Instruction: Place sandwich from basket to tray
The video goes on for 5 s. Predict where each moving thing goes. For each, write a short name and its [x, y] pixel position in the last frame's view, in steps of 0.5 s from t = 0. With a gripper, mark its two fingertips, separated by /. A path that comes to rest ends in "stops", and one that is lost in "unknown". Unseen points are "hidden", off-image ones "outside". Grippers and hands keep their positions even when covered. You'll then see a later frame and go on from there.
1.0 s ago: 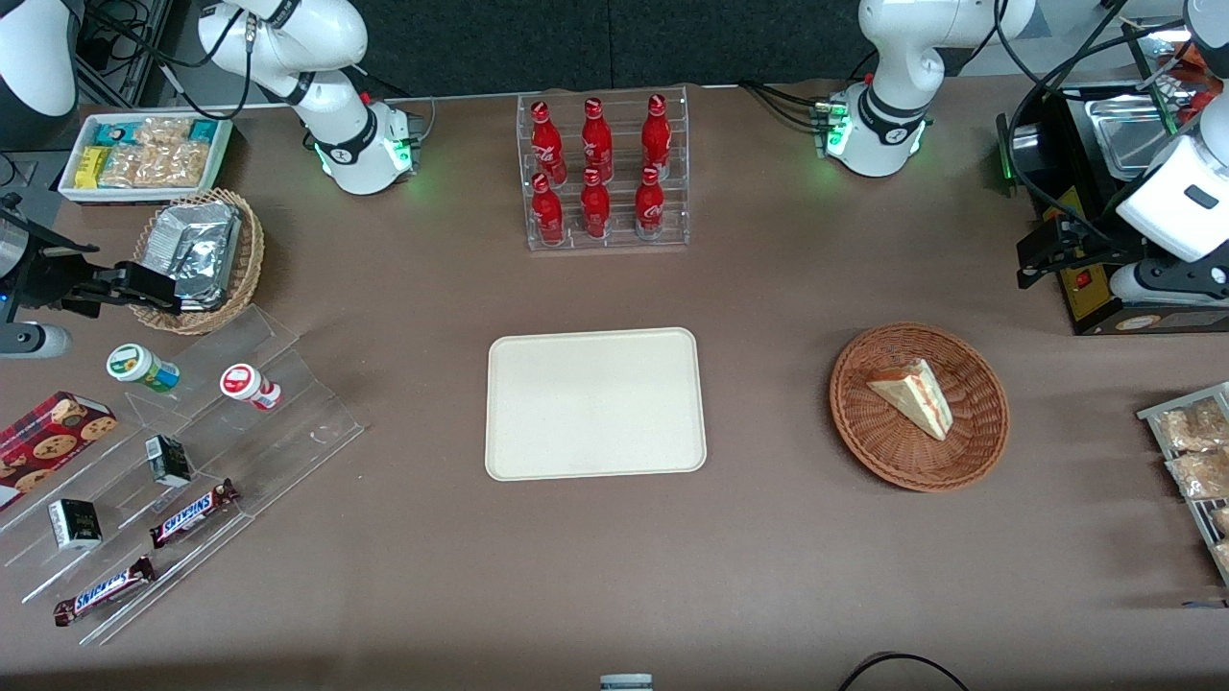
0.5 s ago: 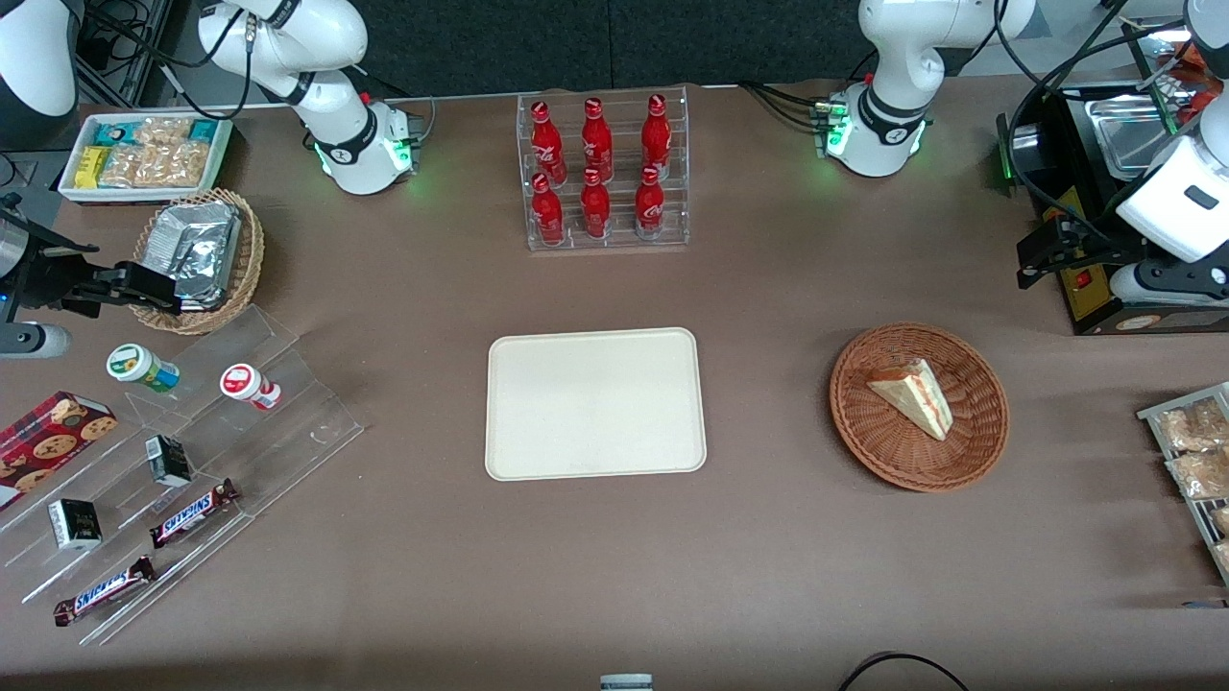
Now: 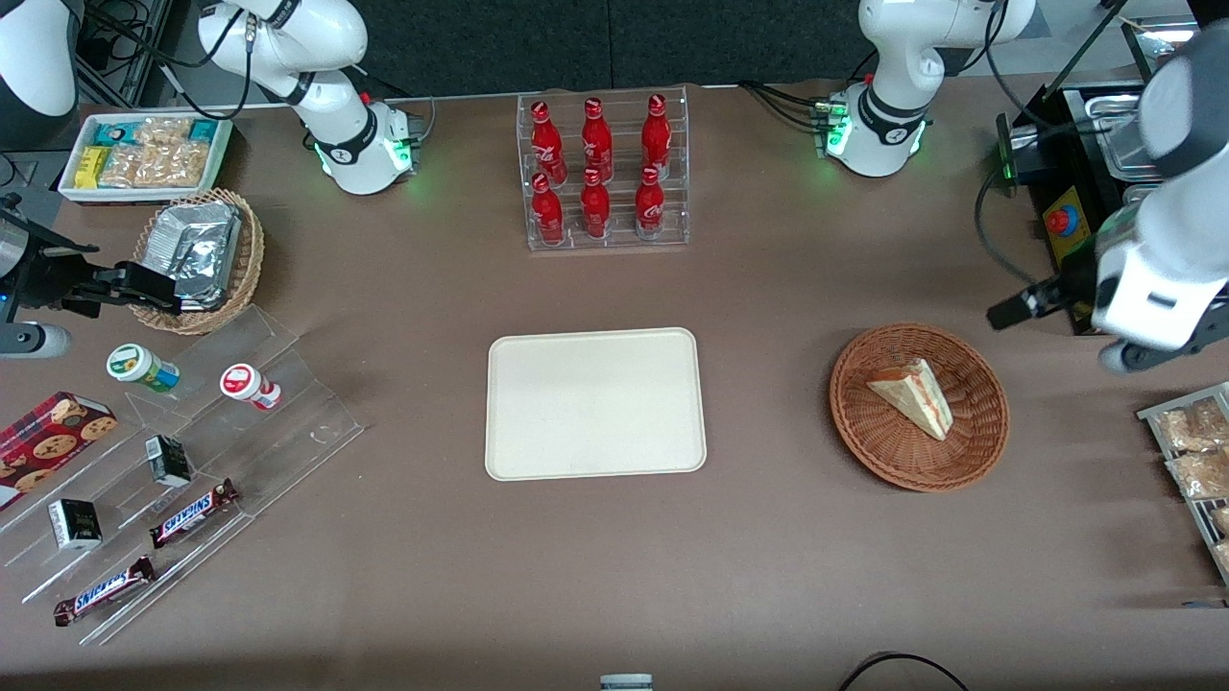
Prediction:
triangular sandwich: [914, 397] [914, 397] [914, 398] [914, 400] [916, 401] [918, 403] [813, 405] [699, 408] [628, 410] [595, 413] [595, 411]
gripper: [994, 322]/[1060, 294] [948, 366]/[1000, 332] [920, 394]/[960, 358] [905, 396]/[938, 360] [894, 405]/[926, 371] [910, 399]/[922, 386] [833, 370]/[846, 362] [688, 374]/[698, 371] [609, 397]/[619, 396] [592, 400]/[602, 400] [583, 399]/[611, 399]

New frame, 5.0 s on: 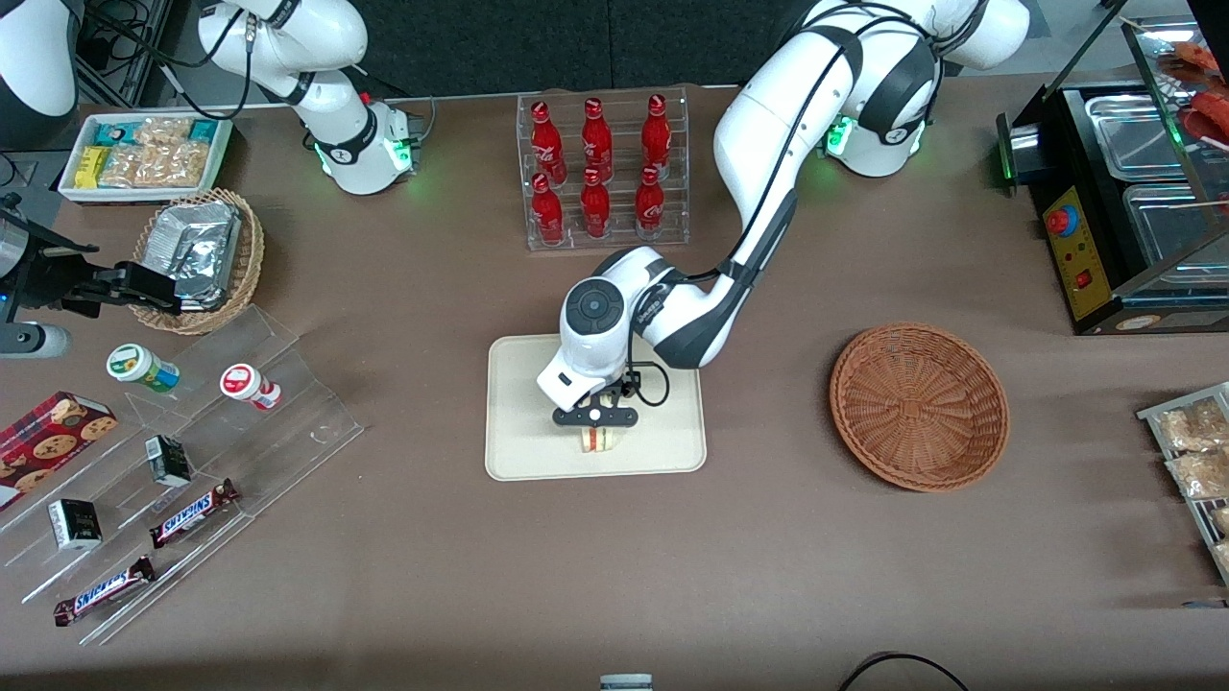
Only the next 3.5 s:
gripper: [583, 399]/[612, 399] [592, 389]/[647, 387] [688, 370]/[748, 374] [833, 363]/[896, 372] [937, 338]/[1006, 342] [970, 292]/[1045, 296] [993, 262]/[1074, 265] [993, 256]/[1074, 260]

